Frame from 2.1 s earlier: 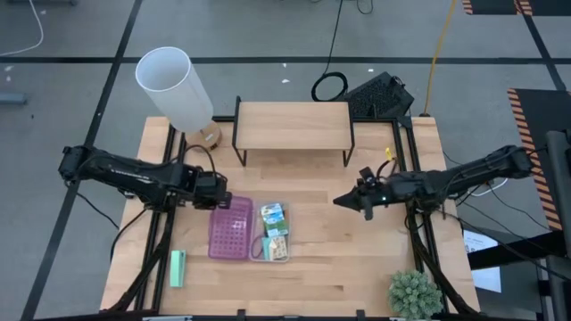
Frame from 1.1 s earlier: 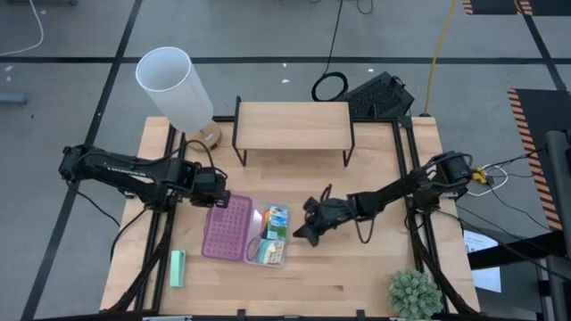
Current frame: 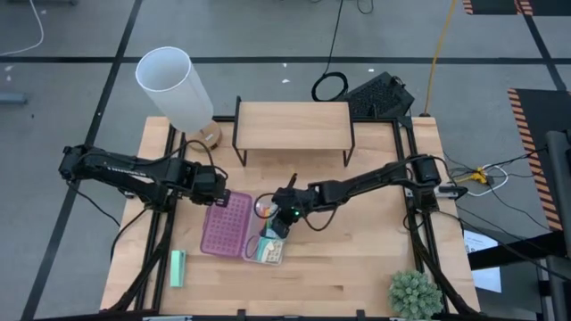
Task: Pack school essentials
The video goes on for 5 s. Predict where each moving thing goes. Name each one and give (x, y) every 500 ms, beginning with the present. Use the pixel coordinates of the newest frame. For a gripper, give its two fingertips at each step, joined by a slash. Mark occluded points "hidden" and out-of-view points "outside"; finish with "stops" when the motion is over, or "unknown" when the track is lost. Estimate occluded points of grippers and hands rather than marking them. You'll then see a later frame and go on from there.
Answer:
pencil case with purple lid: (244, 228) (246, 231) (248, 230) (252, 229) (259, 230) stops
robot's left gripper: (212, 201)/(212, 201) (214, 206)/(214, 206) (218, 201)/(219, 201) (225, 198)/(227, 198) (244, 189)/(246, 188) (246, 197)/(248, 197) (251, 218)/(255, 219) (262, 243)/(265, 246) (248, 253)/(250, 257) (260, 259)/(263, 263) (261, 252)/(264, 257)
robot's right gripper: (273, 220)/(273, 220) (273, 220)/(273, 220) (274, 221)/(274, 221) (274, 220)/(274, 220) (274, 219)/(274, 219) (274, 219)/(274, 219) (288, 215)/(288, 215) (312, 217)/(312, 217) (301, 220)/(301, 220) (283, 221)/(283, 221) (278, 226)/(278, 226)

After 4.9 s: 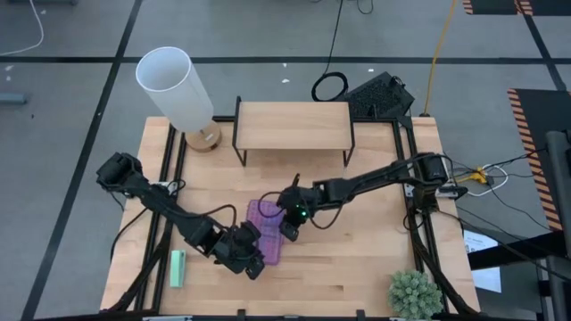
robot's left gripper: (260, 254)/(263, 258) (269, 247)/(272, 251) (273, 252)/(275, 257) (273, 249)/(276, 254) (260, 234)/(262, 239) (271, 212)/(272, 217) (272, 188)/(273, 193) (254, 165)/(255, 170) (253, 164)/(255, 169) (252, 173)/(254, 178) (240, 180)/(240, 181)
robot's right gripper: (280, 226)/(280, 226) (275, 223)/(275, 223) (274, 226)/(274, 226) (274, 220)/(274, 220) (302, 207)/(302, 207) (329, 186)/(329, 186) (339, 184)/(339, 184) (361, 182)/(361, 182) (360, 187)/(360, 187) (349, 199)/(349, 199) (344, 193)/(344, 193)

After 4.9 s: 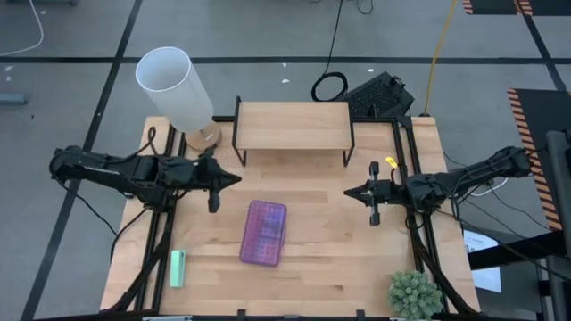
robot's left gripper: (243, 179)/(243, 179) (238, 184)/(238, 185) (236, 189)/(236, 189) (228, 189)/(228, 189) (227, 189)/(227, 189) stops
robot's right gripper: (344, 192)/(344, 192) (346, 195)/(346, 195) (354, 206)/(354, 206) (357, 207)/(357, 207) (358, 202)/(358, 202) (360, 202)/(360, 202) (360, 208)/(360, 208) (361, 207)/(361, 207) (360, 204)/(360, 204) (357, 198)/(357, 198) (357, 198)/(357, 198)

